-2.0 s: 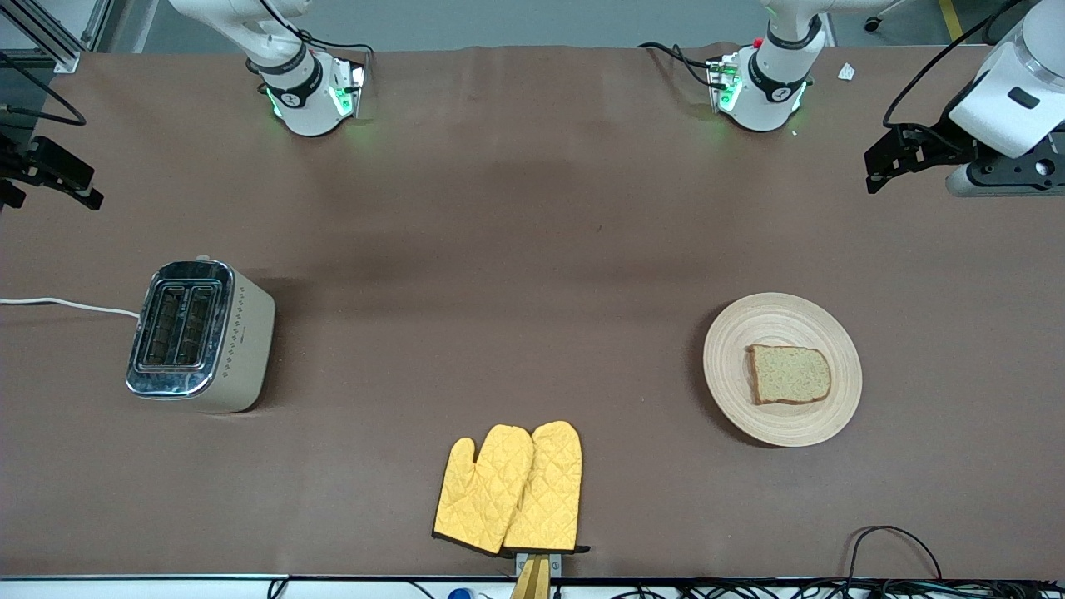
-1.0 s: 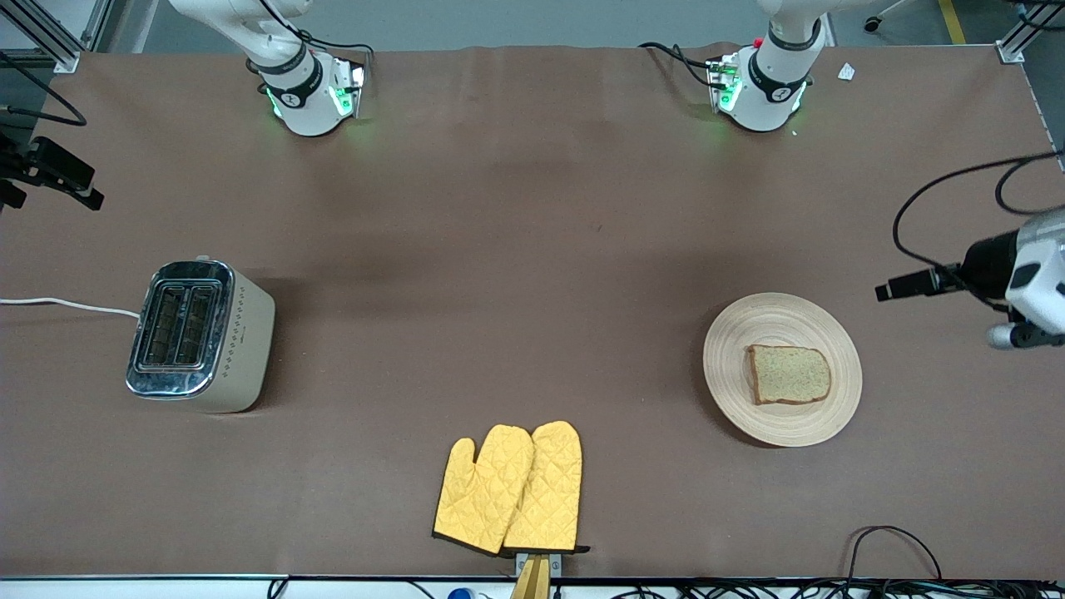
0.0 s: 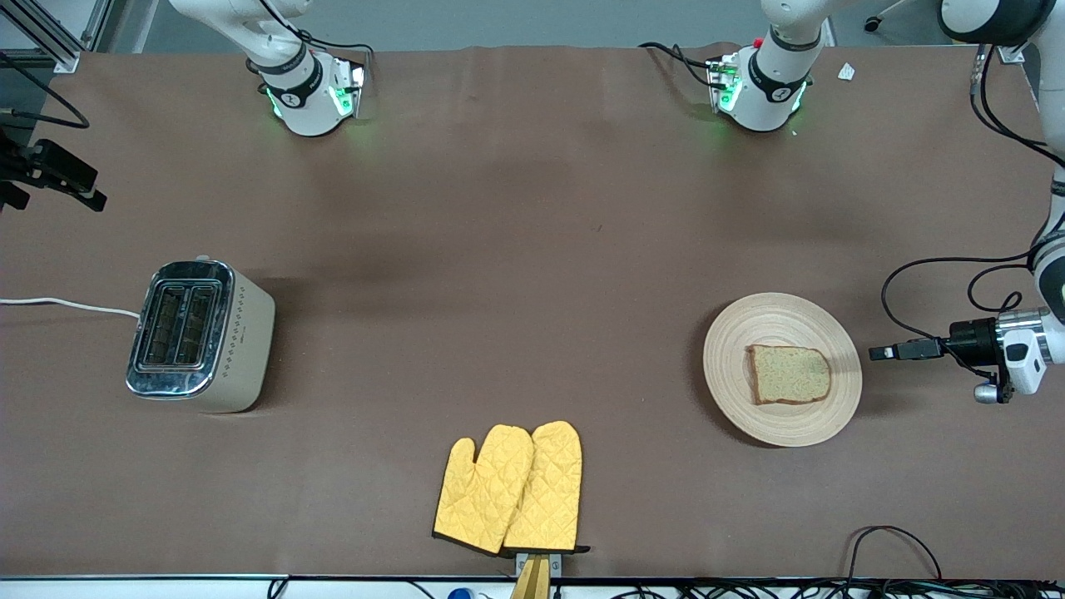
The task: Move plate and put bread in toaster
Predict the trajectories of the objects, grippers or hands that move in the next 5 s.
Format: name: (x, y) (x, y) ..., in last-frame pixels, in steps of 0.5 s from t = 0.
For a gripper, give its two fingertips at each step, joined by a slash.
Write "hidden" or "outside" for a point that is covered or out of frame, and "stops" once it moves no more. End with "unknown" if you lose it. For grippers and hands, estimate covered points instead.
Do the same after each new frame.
round wooden plate: (782, 369) (782, 369) (779, 369) (764, 369) (686, 364) (590, 357) (506, 349) (497, 336) stops
slice of bread: (789, 374) (789, 374) (786, 374) (770, 374) (693, 369) (598, 363) (514, 356) (505, 342) stops
robot's left gripper: (871, 356)/(885, 354) (848, 362)/(852, 366) (841, 365)/(843, 367) (835, 367)/(835, 368) (781, 374)/(781, 374) (653, 379)/(654, 380) (569, 350)/(570, 351) (558, 336)/(560, 337) (562, 342)/(569, 345) (647, 396)/(669, 400) (775, 414)/(805, 418)
robot's right gripper: (28, 203)/(100, 205) (28, 203)/(100, 205) (29, 203)/(101, 205) (29, 203)/(101, 205) (29, 203)/(101, 205) (28, 203)/(100, 205) (31, 204)/(102, 206) (31, 204)/(103, 206) (90, 219)/(159, 216) (223, 295)/(280, 286) (380, 327)/(430, 331)

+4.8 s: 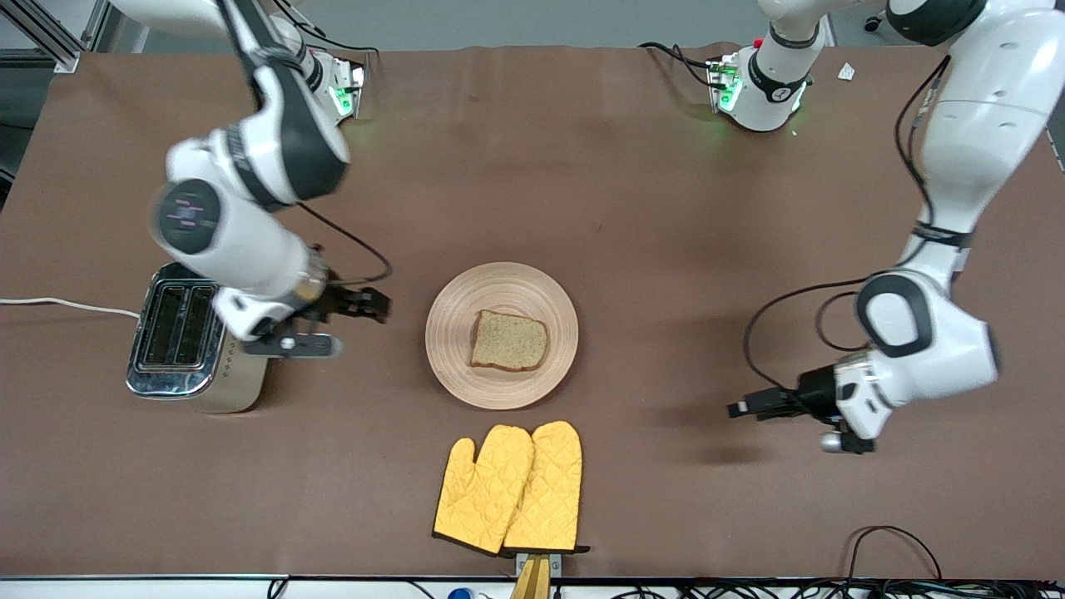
slice of bread: (509, 341) (509, 341) (509, 341) (509, 341) (502, 343) (449, 345) (324, 329) (200, 313) (124, 311) (140, 317) hidden
robot's left gripper: (732, 413)/(757, 416) (806, 394)/(852, 398) (852, 338)/(912, 339) (887, 273)/(958, 273) (892, 226)/(967, 224) (865, 183)/(937, 183) stops
robot's right gripper: (329, 317)/(382, 318) (425, 340)/(470, 347) (452, 343)/(487, 350) (471, 346)/(487, 349) (477, 348)/(480, 349) (428, 350)/(431, 351) (280, 328)/(284, 329) (150, 322)/(156, 322) (108, 335)/(114, 335) (121, 339)/(124, 339) (147, 335)/(177, 338)

